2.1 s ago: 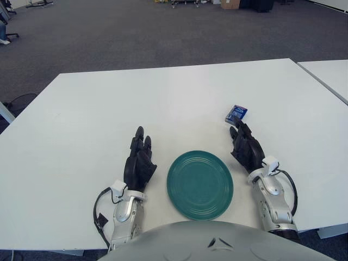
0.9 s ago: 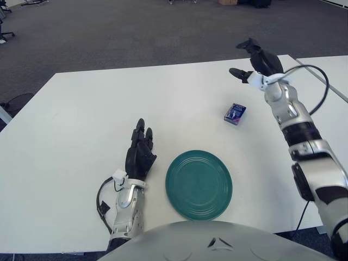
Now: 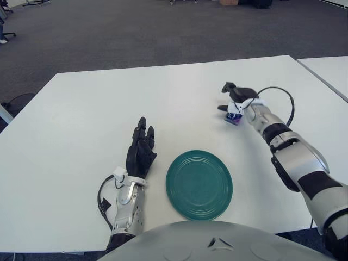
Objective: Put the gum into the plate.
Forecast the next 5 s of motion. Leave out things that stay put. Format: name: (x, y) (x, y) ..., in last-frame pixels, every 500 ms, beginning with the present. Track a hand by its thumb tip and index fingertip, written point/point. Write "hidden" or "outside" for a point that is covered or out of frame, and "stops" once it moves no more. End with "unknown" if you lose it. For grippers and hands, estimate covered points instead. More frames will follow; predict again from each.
blue gum pack: (236, 114) hidden hidden hidden (246, 114) (257, 114) (262, 114) (265, 115) stops
hand on the right: (218, 108)/(222, 91) (218, 116)/(222, 102) (219, 117)/(223, 102) (221, 118)/(225, 102) (232, 121)/(233, 104) (243, 121)/(245, 104) (251, 120)/(254, 104) (257, 119)/(263, 104) stops

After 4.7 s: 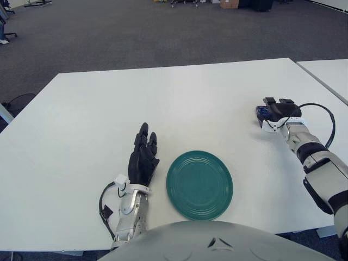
blue gum pack: (265, 115) (265, 116) (262, 123) (261, 132) (261, 134) (261, 136) (261, 137) (261, 138) (261, 139) (261, 141) (260, 144)
hand on the right: (258, 116)/(265, 102) (258, 121)/(262, 100) (256, 128)/(257, 106) (254, 135)/(253, 115) (255, 137)/(252, 117) (255, 140)/(251, 118) (256, 141)/(250, 119) (256, 141)/(250, 120) (255, 144)/(250, 121) (254, 148)/(247, 123) (253, 152)/(245, 125)

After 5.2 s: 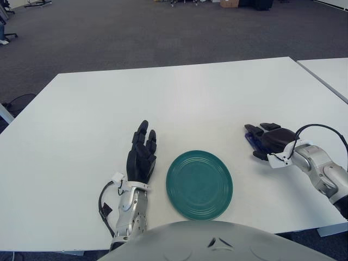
blue gum pack: (260, 145) (260, 147) (260, 147) (259, 145) (259, 142) (258, 138) (259, 138) (258, 142) (254, 153) stops
hand on the right: (253, 153)/(245, 126) (252, 157)/(243, 128) (250, 156)/(241, 128) (248, 155)/(240, 127) (247, 153)/(241, 126) (246, 151)/(242, 125) (246, 150)/(242, 124) (245, 146)/(242, 123) (238, 129)/(239, 115) (225, 128)/(225, 116) (221, 128)/(221, 115)

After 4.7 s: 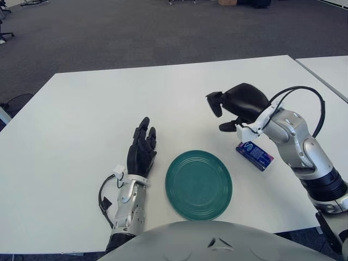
hand on the right: (219, 128)/(219, 116) (223, 128)/(222, 114) (227, 129)/(225, 111) (231, 130)/(231, 108) (241, 136)/(244, 104) (248, 140)/(257, 102) (253, 146)/(265, 106) (251, 150)/(265, 112) (245, 153)/(260, 116) (245, 156)/(260, 120) (245, 158)/(262, 124)

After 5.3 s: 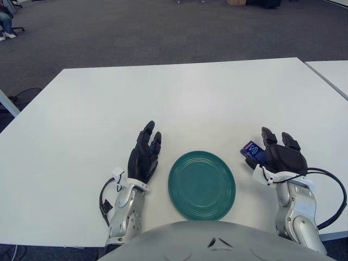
hand on the left: (141, 142)/(152, 121) (141, 143)/(152, 121) (140, 143)/(152, 122) (140, 144)/(152, 123) (141, 145)/(154, 124) (142, 146)/(155, 125) (143, 148)/(156, 127) (145, 150)/(158, 129) stops
hand on the right: (246, 159)/(263, 127) (248, 160)/(266, 130) (247, 160)/(265, 131) (247, 160)/(265, 130) (246, 159)/(265, 129) (248, 159)/(266, 130) (249, 160)/(267, 133) (248, 164)/(263, 138) (246, 168)/(260, 143) (247, 166)/(260, 143) (250, 166)/(262, 143)

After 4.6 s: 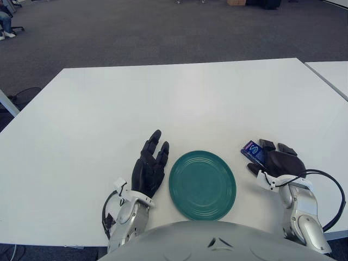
blue gum pack: (260, 157) (262, 156) (264, 156) (269, 157) (270, 157) (272, 157) (278, 155) (274, 146) (252, 134) (231, 121) (220, 141)
hand on the right: (247, 165)/(260, 142) (250, 166)/(263, 144) (253, 166)/(265, 145) (257, 166)/(270, 146) (259, 166)/(271, 146) (261, 166)/(272, 146) (268, 165)/(277, 144) (265, 158)/(272, 136) (245, 146)/(249, 122) (224, 135)/(227, 109) (217, 155)/(213, 128)

